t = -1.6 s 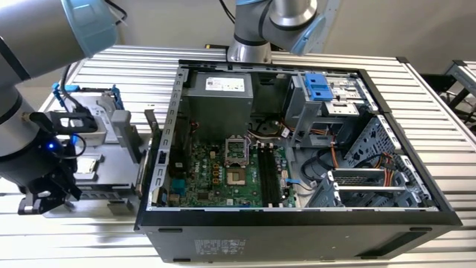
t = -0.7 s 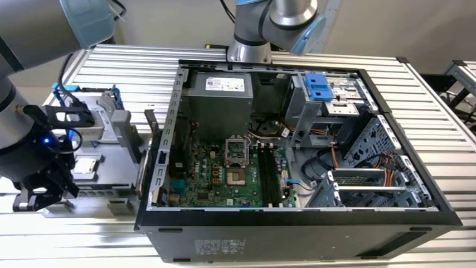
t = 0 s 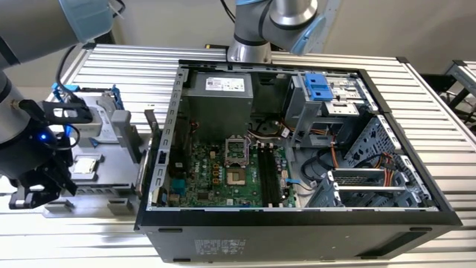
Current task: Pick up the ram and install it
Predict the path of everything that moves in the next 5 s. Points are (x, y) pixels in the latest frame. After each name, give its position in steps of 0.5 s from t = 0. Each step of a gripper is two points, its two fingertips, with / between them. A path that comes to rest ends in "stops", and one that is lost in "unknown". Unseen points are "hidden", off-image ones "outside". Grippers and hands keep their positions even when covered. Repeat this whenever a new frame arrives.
RAM stick: (80, 191) (79, 190) (78, 189) (76, 188) (75, 186) (74, 185) (72, 183) (71, 182) (70, 181) (68, 179) (67, 178)
gripper: (68, 192)/(68, 192) (67, 190)/(67, 190) (66, 189)/(66, 189) (65, 188)/(65, 188) (64, 186)/(64, 186) (62, 185)/(62, 185) (62, 184)/(62, 184) (60, 182)/(60, 182) (58, 180)/(58, 180) (57, 179)/(57, 179) (55, 177)/(55, 177)

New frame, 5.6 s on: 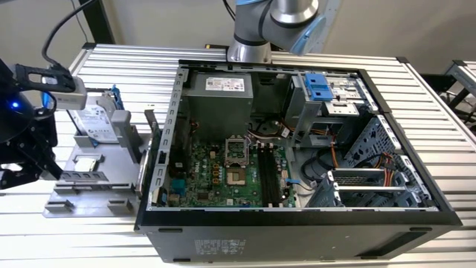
RAM stick: (65, 176) (62, 173) (61, 171) (59, 170) (58, 167) (55, 165) (53, 163) (51, 161) (49, 159) (47, 157) (45, 155)
gripper: (53, 175)/(53, 175) (51, 173)/(51, 173) (50, 171)/(50, 171) (48, 169)/(48, 169) (46, 167)/(46, 167) (44, 164)/(44, 164) (42, 162)/(42, 162) (40, 160)/(40, 160) (38, 158)/(38, 158) (36, 156)/(36, 156) (34, 154)/(34, 154)

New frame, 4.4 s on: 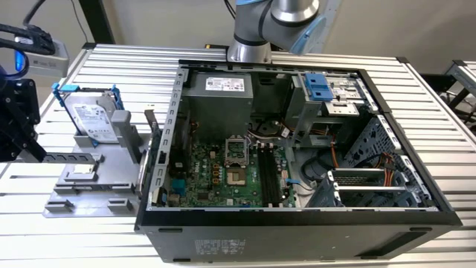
RAM stick: (48, 158) (46, 155) (44, 153) (42, 151) (40, 149) (38, 147) (36, 144) (35, 144) (35, 144) (37, 144) (47, 144)
gripper: (36, 156)/(36, 156) (34, 154)/(34, 154) (32, 152)/(32, 152) (30, 150)/(30, 150) (28, 147)/(28, 147) (25, 144)/(25, 144) (23, 142)/(23, 142) (23, 141)/(23, 141) (23, 141)/(23, 141) (24, 141)/(24, 141) (34, 142)/(34, 142)

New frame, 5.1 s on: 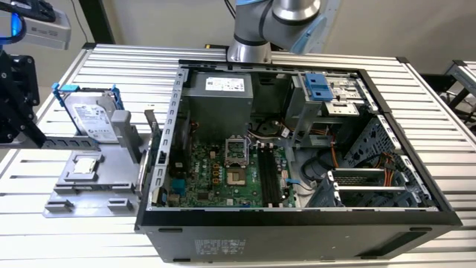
RAM stick: (49, 144) (60, 143) (71, 143) (81, 143) (90, 142) (94, 141) (99, 140) (109, 140) (119, 140) (129, 140) (140, 140)
gripper: (36, 142)/(36, 142) (47, 142)/(47, 142) (60, 142)/(60, 142) (72, 142)/(72, 142) (81, 142)/(81, 142) (84, 138)/(84, 138) (89, 138)/(89, 138) (99, 138)/(99, 138) (110, 138)/(110, 138) (121, 138)/(121, 138) (133, 139)/(133, 139)

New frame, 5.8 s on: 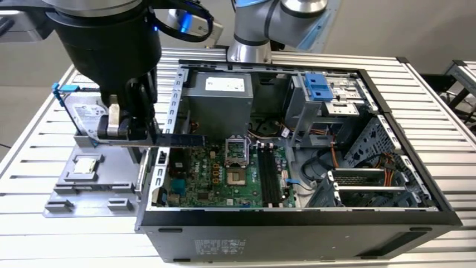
RAM stick: (156, 141) (166, 141) (175, 141) (185, 141) (194, 141) (205, 141) (218, 140) (230, 140) (242, 140) (255, 140) (267, 140)
gripper: (149, 139)/(149, 139) (160, 139)/(160, 139) (168, 139)/(168, 139) (177, 139)/(177, 139) (186, 139)/(186, 139) (199, 139)/(199, 139) (211, 139)/(211, 139) (223, 139)/(223, 139) (236, 139)/(236, 139) (248, 139)/(248, 139) (259, 139)/(259, 139)

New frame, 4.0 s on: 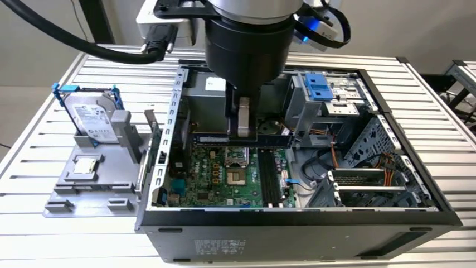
RAM stick: (242, 140) (255, 140) (267, 140) (280, 140) (287, 140) (295, 140) (302, 140) (302, 139) (300, 135) (298, 129) (296, 123)
gripper: (236, 139)/(236, 139) (248, 139)/(248, 139) (259, 139)/(259, 139) (270, 139)/(270, 139) (281, 139)/(281, 139) (290, 140)/(290, 140) (292, 140)/(292, 140) (292, 139)/(292, 139) (291, 136)/(291, 136) (290, 129)/(290, 129) (289, 123)/(289, 123)

